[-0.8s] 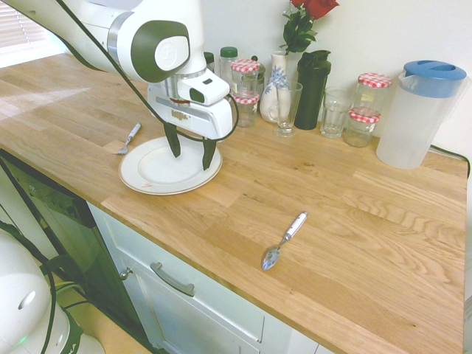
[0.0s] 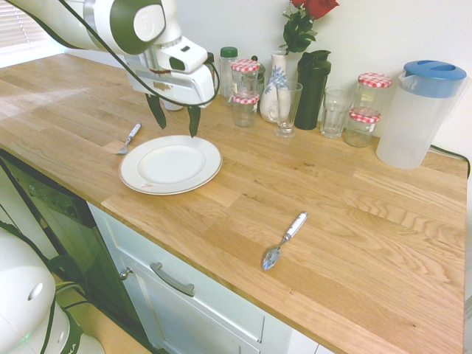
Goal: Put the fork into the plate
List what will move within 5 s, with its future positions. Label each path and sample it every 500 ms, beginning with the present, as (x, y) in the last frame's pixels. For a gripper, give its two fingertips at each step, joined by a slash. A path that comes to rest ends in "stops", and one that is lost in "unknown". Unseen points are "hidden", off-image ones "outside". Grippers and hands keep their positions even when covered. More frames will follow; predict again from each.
fork with white handle: (130, 139) (130, 139) (130, 139) (130, 139) (130, 139) (130, 139) (130, 139) (127, 139) (128, 132) (139, 126) (158, 131)
gripper: (194, 136)/(167, 127) (164, 102)/(136, 98) (148, 114)/(122, 113) (141, 126)/(116, 125) (144, 130)/(119, 128) (144, 132)/(122, 130) (143, 136)/(122, 134) (133, 135)/(130, 134) (133, 132)/(132, 132) (142, 114)/(142, 114) (170, 120)/(169, 120)

